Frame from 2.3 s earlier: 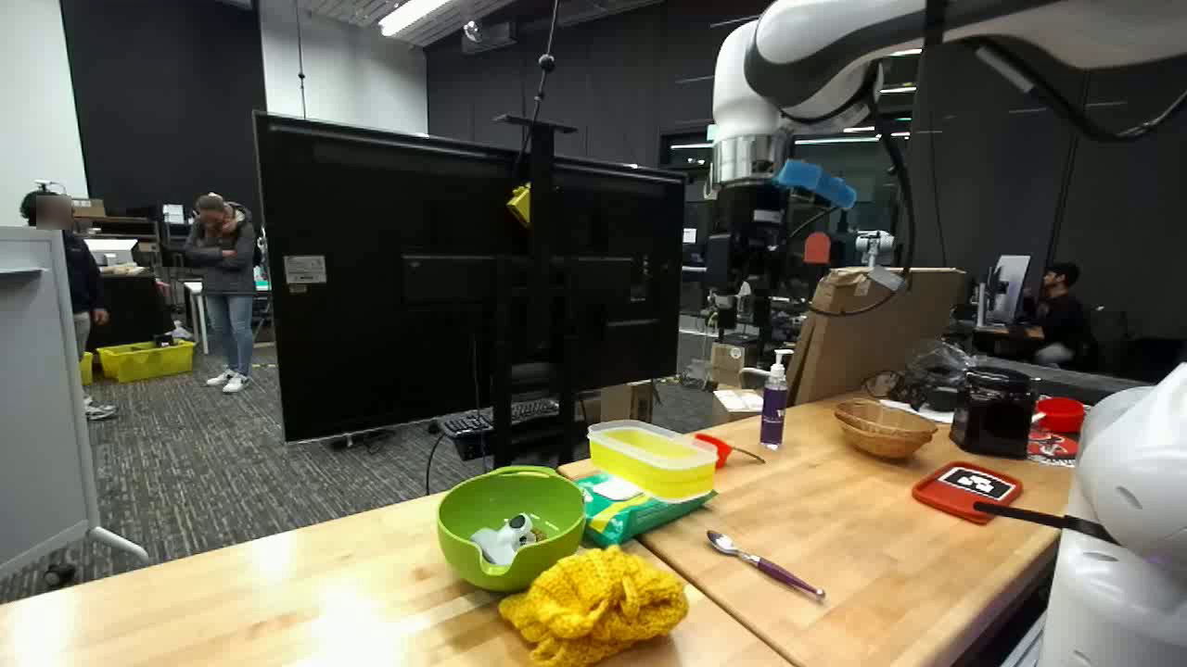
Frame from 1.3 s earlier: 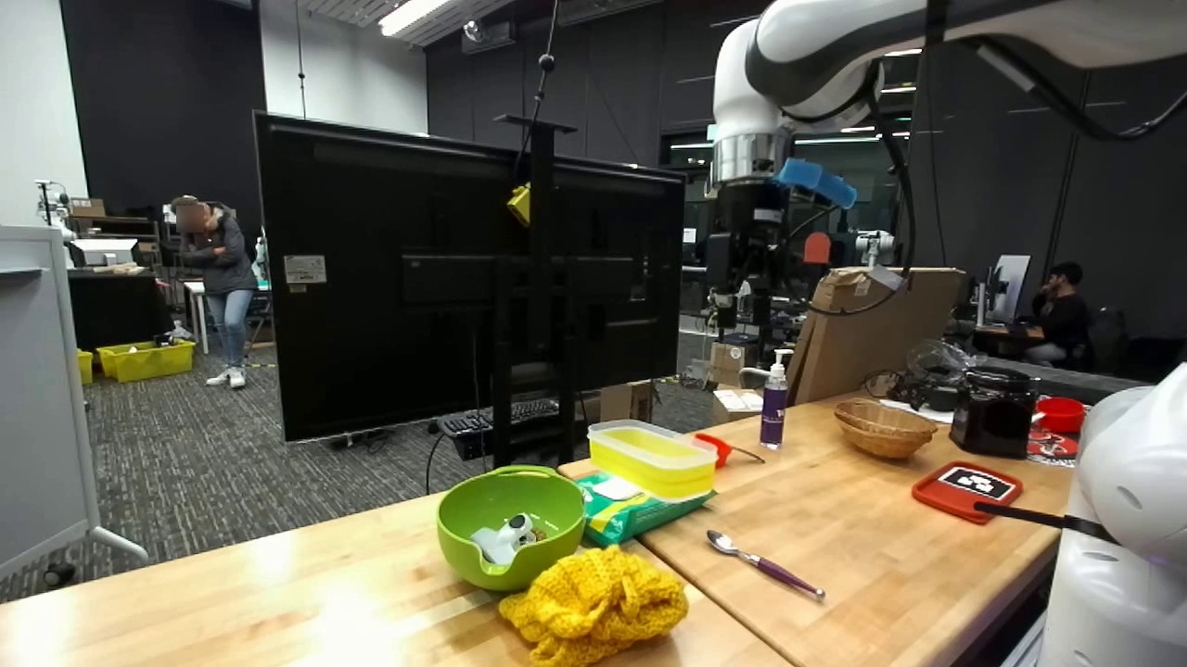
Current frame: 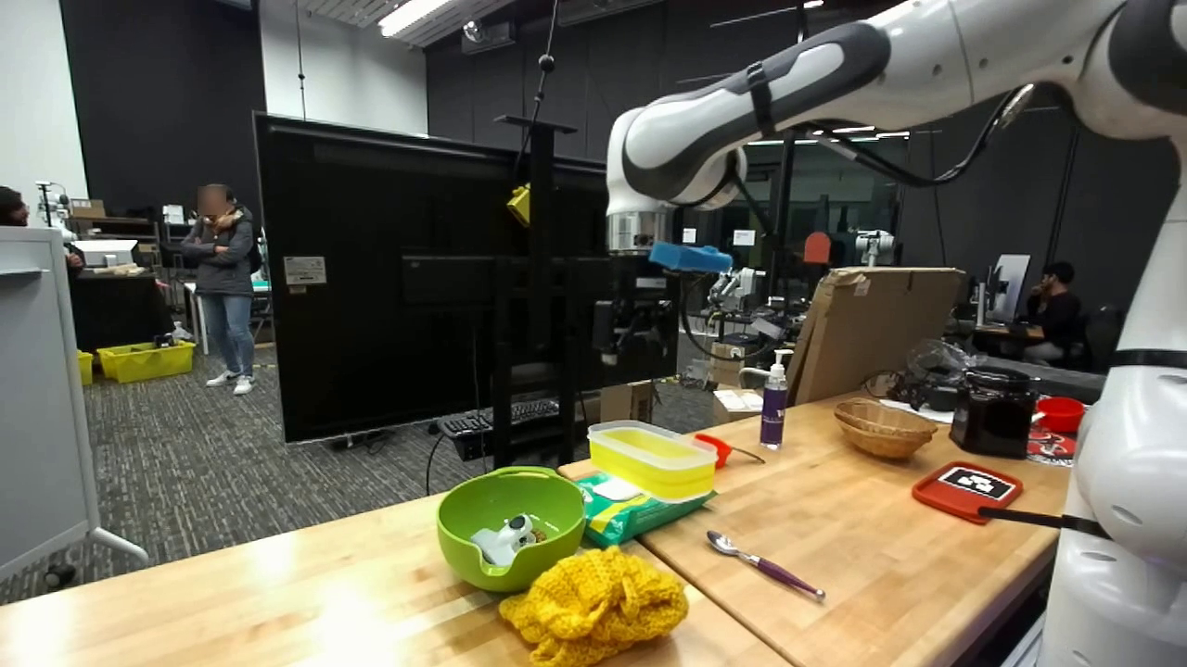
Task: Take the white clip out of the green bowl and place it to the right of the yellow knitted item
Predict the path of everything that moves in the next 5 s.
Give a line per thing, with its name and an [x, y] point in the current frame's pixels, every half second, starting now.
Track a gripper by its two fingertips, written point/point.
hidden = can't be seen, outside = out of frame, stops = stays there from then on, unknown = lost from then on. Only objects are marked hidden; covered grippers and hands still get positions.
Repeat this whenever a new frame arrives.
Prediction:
gripper: [653, 374]/[615, 382] [610, 389]/[560, 398] [610, 386]/[560, 395] [615, 399]/[565, 409] [592, 423]/[533, 434] [548, 451]/[480, 461] [523, 487]/[452, 496] [527, 490]/[457, 500] [535, 493]/[467, 503] [539, 505]/[473, 515] [538, 523]/[471, 532]

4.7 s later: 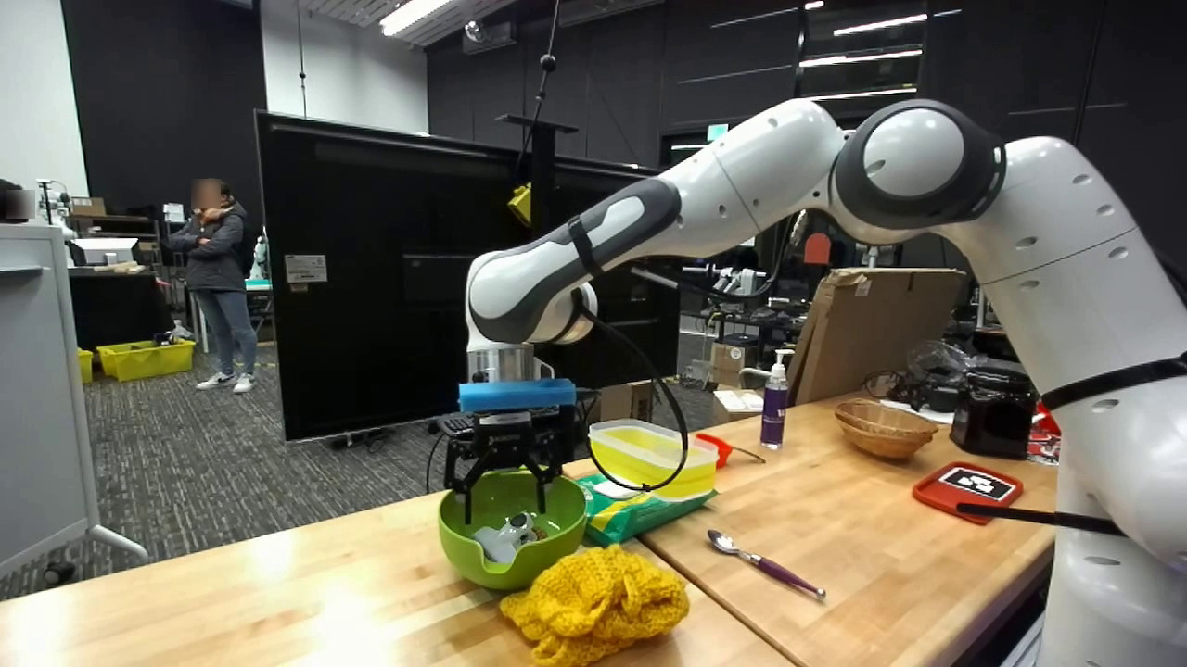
white clip: [504, 539] [503, 539] [503, 537] [501, 532] [510, 526] [519, 518] [524, 507] [535, 477] [547, 446] [565, 415] [598, 403]
gripper: [538, 511]/[473, 520] [538, 528]/[472, 536] [529, 536]/[484, 542] [522, 525]/[495, 528] [522, 515]/[504, 517] [517, 510]/[508, 511] [521, 496]/[512, 497] [534, 461]/[526, 462] [547, 432]/[538, 433] [563, 399]/[554, 400] [594, 385]/[585, 386]

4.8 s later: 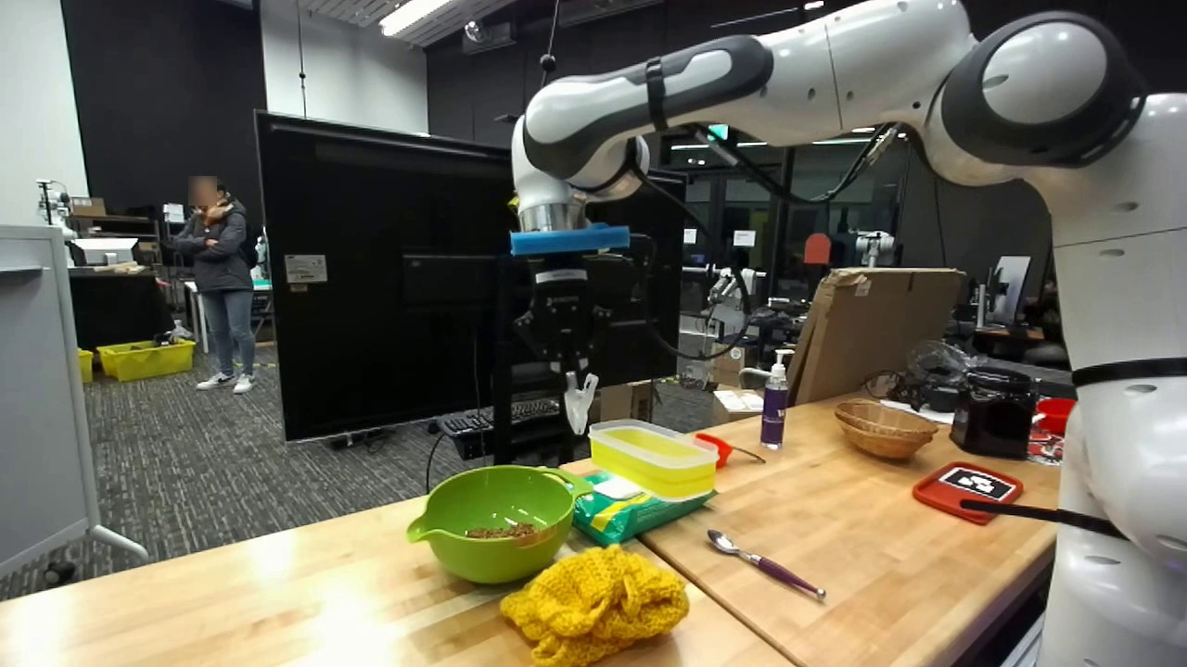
white clip: [579, 402] [627, 404] [679, 451] [728, 503] [729, 554] [700, 573] [689, 588] [696, 593] stops
gripper: [578, 388]/[569, 389] [625, 388]/[616, 389] [680, 425]/[671, 426] [730, 485]/[720, 484] [739, 542]/[729, 540] [700, 554]/[690, 550] [691, 574]/[681, 571] [713, 583]/[690, 577] [769, 569]/[709, 570] [781, 480]/[714, 497] [718, 393]/[663, 415]

